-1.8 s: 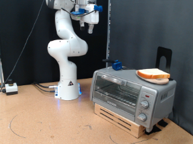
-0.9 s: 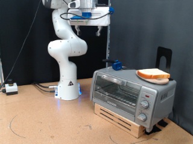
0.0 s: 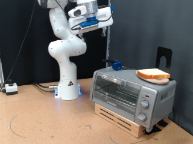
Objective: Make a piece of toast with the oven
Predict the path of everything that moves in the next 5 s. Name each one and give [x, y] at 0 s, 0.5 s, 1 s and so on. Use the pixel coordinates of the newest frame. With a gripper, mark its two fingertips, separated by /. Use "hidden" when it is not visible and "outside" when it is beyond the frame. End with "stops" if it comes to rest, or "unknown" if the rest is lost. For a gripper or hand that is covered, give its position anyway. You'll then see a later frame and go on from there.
glass oven door with handle: [115, 93] [115, 93] [115, 93] [115, 93] [115, 93] [115, 93] [115, 93] [113, 95] [111, 96] [109, 98] [107, 100]
gripper: [86, 42]/[102, 37] [91, 48]/[105, 41] [90, 53]/[104, 46] [92, 59]/[105, 50] [94, 68]/[106, 60] [93, 76]/[105, 67] [94, 84]/[105, 76] [91, 86]/[104, 78] [84, 92]/[98, 85] [81, 98]/[95, 90] [79, 100]/[94, 92]

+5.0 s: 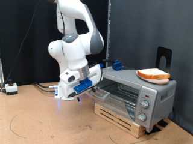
glass oven door with handle: [107, 100] [105, 106] [103, 112] [101, 116] [100, 120] stops
gripper: [79, 100]/[94, 92] [74, 107]/[89, 101] [72, 120]/[89, 114] [70, 129]/[87, 123] [64, 135]/[81, 130] [52, 132]/[69, 126] [59, 124]/[75, 116] [70, 108]/[82, 95] [70, 95]/[83, 83] [88, 84]/[93, 69] [96, 69]/[95, 56]

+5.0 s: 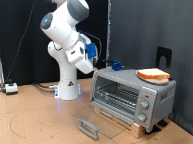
gripper: [96, 69]/[95, 56] [100, 55]/[97, 46] [102, 48]/[98, 39] [106, 43]/[96, 39] [108, 41]/[100, 37] [110, 42]/[103, 39] [114, 54]/[107, 51] [118, 59]/[111, 56] [119, 65]/[112, 60] [121, 67]/[113, 62] [122, 67]/[114, 63]

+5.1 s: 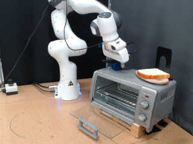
black-handled fork with blue grip block: [117, 65] [117, 65] [117, 65] [117, 64] [117, 59] [113, 60] [107, 63] [100, 66] [98, 69] [101, 70] [104, 72]
gripper: [122, 67]/[113, 63] [121, 68]/[112, 64] [120, 67]/[113, 64] [118, 66]/[114, 64] [118, 61]/[115, 59] [114, 61]/[112, 60] [101, 64]/[100, 62] [91, 67]/[90, 65] [97, 74]/[97, 71] [102, 78]/[101, 75] [104, 76]/[102, 73]

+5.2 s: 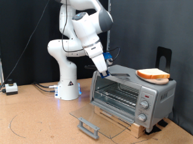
black-handled fork with blue grip block: [106, 72] [109, 72] [112, 72] [115, 72] [120, 71] [125, 71] [130, 71] [133, 71] [133, 71] [131, 72] [128, 74]
gripper: [105, 75]/[103, 72] [107, 74]/[106, 72] [111, 75]/[109, 72] [114, 74]/[113, 72] [118, 73]/[116, 70] [123, 73]/[120, 71] [130, 73]/[128, 71] [133, 73]/[131, 71] [133, 73]/[132, 71] [130, 74]/[129, 73] [127, 76]/[125, 74]

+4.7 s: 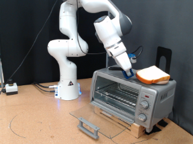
black-handled fork with blue grip block: [129, 73] [127, 74] [127, 74] [128, 74] [128, 74] [128, 73] [128, 73] [127, 72] [126, 71] stops
slice of bread: [152, 75] [150, 75] [149, 75] [150, 74] [151, 74] [151, 73] [150, 73] [149, 73] [148, 73] stops
gripper: [129, 75]/[127, 73] [127, 76]/[124, 74] [126, 76]/[124, 74] [129, 75]/[125, 75] [129, 76]/[126, 75] [130, 75]/[126, 75] [129, 75]/[126, 75] [125, 73]/[122, 71] [124, 72]/[121, 69] [124, 72]/[122, 70] [125, 73]/[123, 71]

